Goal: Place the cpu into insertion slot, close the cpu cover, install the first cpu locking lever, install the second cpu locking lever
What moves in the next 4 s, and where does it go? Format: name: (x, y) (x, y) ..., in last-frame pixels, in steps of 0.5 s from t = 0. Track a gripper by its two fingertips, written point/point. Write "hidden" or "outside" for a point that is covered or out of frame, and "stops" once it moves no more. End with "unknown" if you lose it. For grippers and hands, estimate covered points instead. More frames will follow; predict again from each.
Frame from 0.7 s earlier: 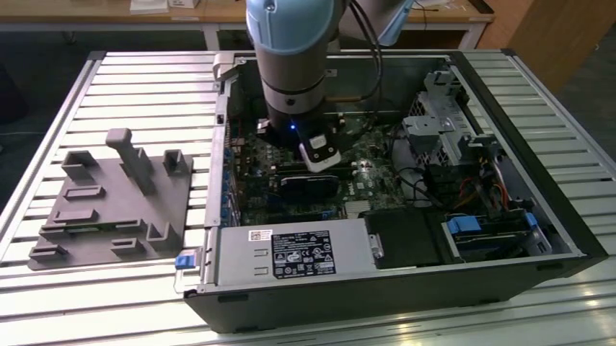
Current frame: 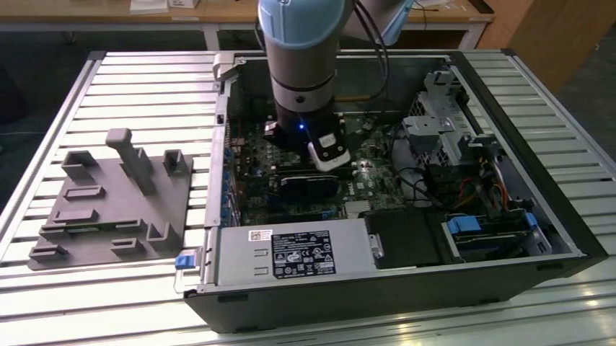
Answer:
gripper: (307, 163)/(307, 163) (313, 164)/(312, 164) (317, 163)/(317, 163) (320, 161)/(320, 161) (322, 157)/(321, 157) (323, 155)/(323, 155) (322, 150)/(322, 150) (321, 146)/(321, 146) (321, 145)/(321, 145)

